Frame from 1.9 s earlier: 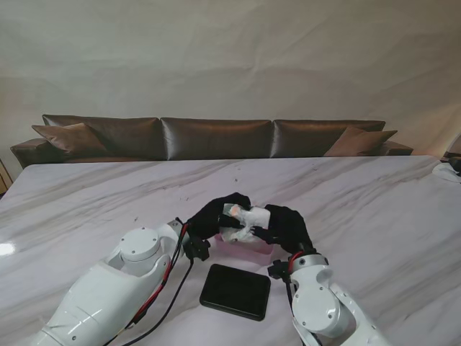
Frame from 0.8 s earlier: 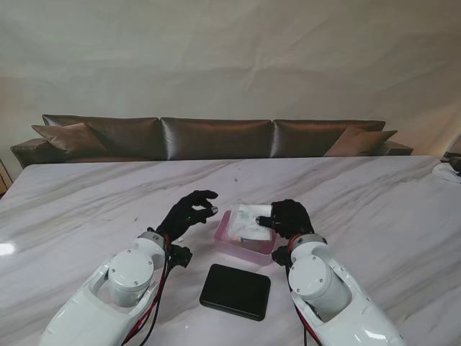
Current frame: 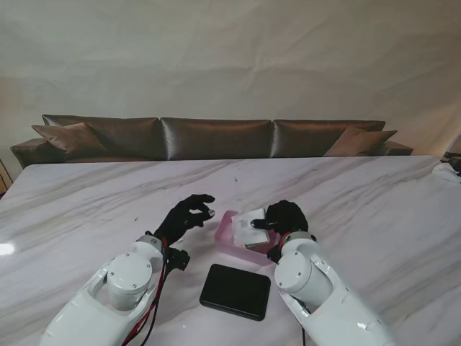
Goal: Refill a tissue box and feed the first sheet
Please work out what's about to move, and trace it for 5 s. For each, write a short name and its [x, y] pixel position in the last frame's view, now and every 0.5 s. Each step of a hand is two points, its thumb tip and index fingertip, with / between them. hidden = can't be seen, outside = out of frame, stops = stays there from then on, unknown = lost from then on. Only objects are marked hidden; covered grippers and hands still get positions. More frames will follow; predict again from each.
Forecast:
white tissue pack: [251, 228] [251, 231] [251, 236] [252, 237] [253, 237] [254, 236] [252, 236] [248, 234] [243, 232] [238, 229] [237, 228]
pink plastic tissue box: [246, 238] [246, 238] [246, 238] [246, 238] [246, 238] [247, 238] [246, 238] [242, 236] [237, 234] [233, 230] [231, 230]
left black-gloved robot hand: [212, 213]/[214, 200] [209, 213]/[210, 200] [209, 214]/[210, 201] [205, 222]/[215, 211] [207, 225]/[224, 219] [210, 226]/[231, 224] [212, 228]/[233, 228] [208, 228]/[230, 226] [202, 231]/[224, 228] [197, 231]/[218, 230] [194, 230]/[214, 228]
right black-gloved robot hand: [252, 223]/[264, 216] [250, 227]/[262, 223] [256, 231]/[266, 227] [258, 234]/[266, 230] [265, 240]/[273, 238] [270, 246]/[278, 244] stops

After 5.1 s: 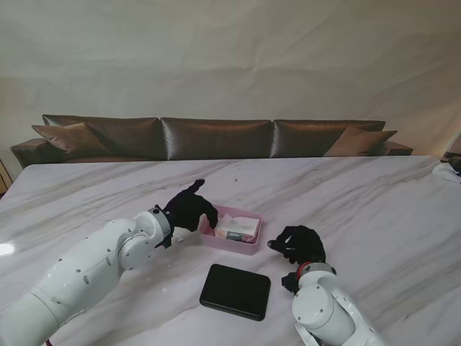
white tissue pack: [237, 228] [237, 228] [237, 228] [235, 227] [230, 222] [226, 218] [218, 209] [206, 197] [204, 189] [213, 188] [218, 189]
pink plastic tissue box: [231, 230] [231, 230] [231, 230] [229, 229] [224, 226] [220, 223] [214, 218] [211, 210] [214, 203] [221, 203] [226, 203]
left black-gloved robot hand: [194, 230]/[213, 227] [190, 229]/[210, 225] [193, 231]/[211, 228] [191, 236]/[210, 231] [186, 242]/[207, 234] [190, 248]/[208, 233] [193, 247]/[208, 226] [195, 241]/[205, 219] [199, 237]/[206, 212] [205, 239]/[212, 211] [208, 241]/[216, 211]
right black-gloved robot hand: [268, 244]/[277, 241] [267, 244]/[277, 241] [267, 244]/[277, 241] [267, 244]/[276, 241] [266, 244]/[275, 241] [266, 244]/[276, 242] [267, 244]/[276, 242] [265, 241]/[275, 240] [262, 237]/[270, 235] [255, 233]/[260, 221] [246, 234]/[252, 213]

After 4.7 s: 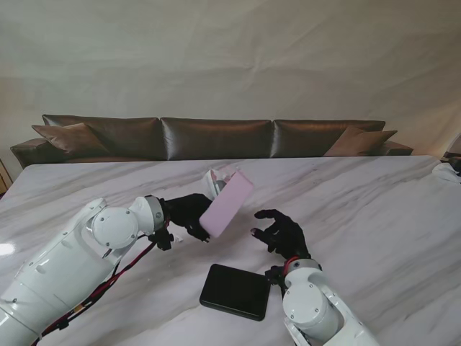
white tissue pack: [217, 188] [219, 189] [222, 190] [225, 194] [232, 199] [230, 199] stops
right black-gloved robot hand: [251, 231]/[255, 215] [242, 235]/[249, 212] [233, 239]/[243, 209] [228, 241]/[234, 218] [227, 243]/[232, 227] [230, 241]/[236, 232] [233, 237]/[236, 228] [232, 235]/[235, 227] [231, 233]/[235, 228] [233, 235]/[237, 222] [231, 240]/[237, 218]

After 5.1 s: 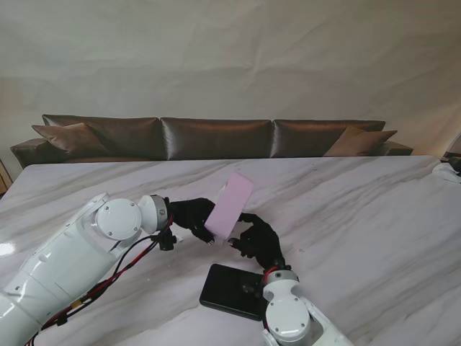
right black-gloved robot hand: [230, 241]/[236, 218] [229, 238]/[234, 227] [230, 234]/[235, 228] [233, 234]/[236, 227] [232, 240]/[234, 227] [232, 244]/[236, 221] [235, 244]/[240, 215] [233, 243]/[239, 219] [229, 242]/[237, 226] stops

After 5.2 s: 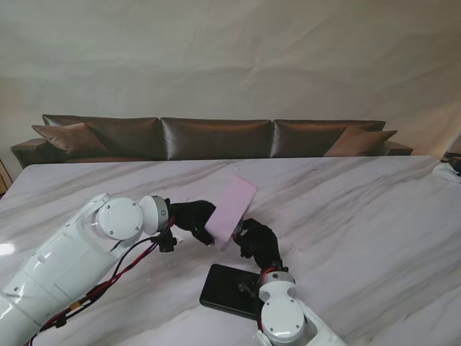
white tissue pack: [232, 208] [231, 208] [231, 208] [228, 206] [220, 206] [214, 207] [212, 204] [219, 214] stops
pink plastic tissue box: [230, 213] [231, 213] [230, 212] [228, 210] [222, 208] [218, 210] [216, 206] [219, 218] stops
left black-gloved robot hand: [212, 245]/[220, 216] [212, 245]/[220, 216] [212, 244]/[219, 214] [211, 244]/[218, 214] [203, 239]/[212, 211] [200, 238]/[211, 213] [200, 232]/[212, 209] [203, 231]/[214, 216] [204, 230]/[210, 222] [204, 229]/[205, 228] [204, 228]/[199, 233]
right black-gloved robot hand: [233, 236]/[240, 228] [241, 239]/[244, 231] [253, 241]/[254, 233] [252, 237]/[259, 223] [268, 239]/[277, 225] [267, 241]/[275, 230] [266, 243]/[275, 232] [266, 244]/[274, 232] [263, 233]/[270, 223] [258, 218]/[264, 210] [254, 204]/[258, 198]

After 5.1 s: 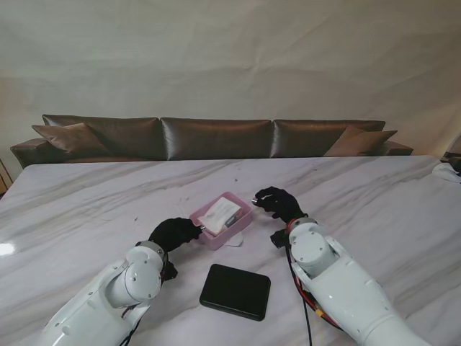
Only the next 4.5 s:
white tissue pack: [220, 216] [222, 212] [224, 211] [228, 212] stops
pink plastic tissue box: [220, 221] [223, 216] [225, 215] [228, 216] stops
left black-gloved robot hand: [204, 228]/[198, 234] [206, 222]/[199, 229] [205, 219]/[199, 224] [206, 217]/[199, 221] [205, 216]/[199, 217] [202, 215]/[197, 212] [201, 217]/[197, 212] [204, 227]/[199, 230] [209, 240]/[202, 256] [215, 247]/[206, 265]
right black-gloved robot hand: [253, 201]/[256, 195] [246, 201]/[249, 196] [247, 205]/[250, 201] [249, 212]/[252, 207] [251, 215]/[253, 208] [252, 216]/[255, 206] [257, 221]/[263, 212] [266, 236]/[279, 231] [266, 252]/[280, 249] [262, 262]/[274, 262]

